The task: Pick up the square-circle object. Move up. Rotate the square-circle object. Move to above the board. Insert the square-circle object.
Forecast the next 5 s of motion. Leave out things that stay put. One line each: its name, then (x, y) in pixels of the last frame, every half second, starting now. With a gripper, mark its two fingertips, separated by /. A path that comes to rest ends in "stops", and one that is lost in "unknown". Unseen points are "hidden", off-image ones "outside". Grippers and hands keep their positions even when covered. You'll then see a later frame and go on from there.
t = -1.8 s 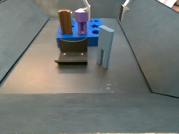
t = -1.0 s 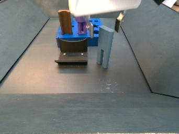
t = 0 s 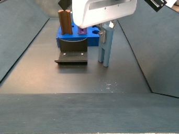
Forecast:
light blue two-legged square-circle peg: (106, 45) (106, 45) (107, 40) (109, 28) (114, 13) (116, 7) stops
gripper: (102, 42)/(110, 39) (102, 41)/(110, 38) (102, 39)/(110, 36) (104, 26)/(113, 23) (112, 3)/(121, 2) (112, 0)/outside (111, 0)/(123, 0) outside/(123, 1) outside/(122, 1) outside/(121, 1) outside/(120, 1)

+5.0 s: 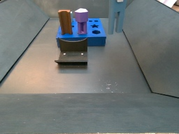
light blue two-legged square-circle peg: (117, 6) (117, 7) (117, 17) (114, 34) (114, 38) stops
gripper: outside/(120, 1) outside/(118, 1) (114, 12)/(117, 15) (112, 27)/(114, 31) (110, 23)/(114, 33) (113, 8)/(118, 16) (110, 9)/(122, 17) (107, 10)/(126, 16) (104, 11)/(128, 15) (103, 12)/(128, 14) (104, 15)/(128, 15)

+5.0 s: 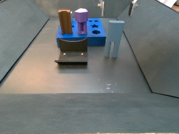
light blue two-legged square-circle peg: (114, 38) (114, 38) (115, 36) (120, 26) (126, 8) hidden hidden hidden hidden (93, 0) (91, 3)
gripper: (104, 15)/(128, 15) (103, 29)/(124, 29) (108, 33)/(118, 33) (114, 21)/(125, 20) (120, 2)/(132, 2) outside outside outside outside outside outside

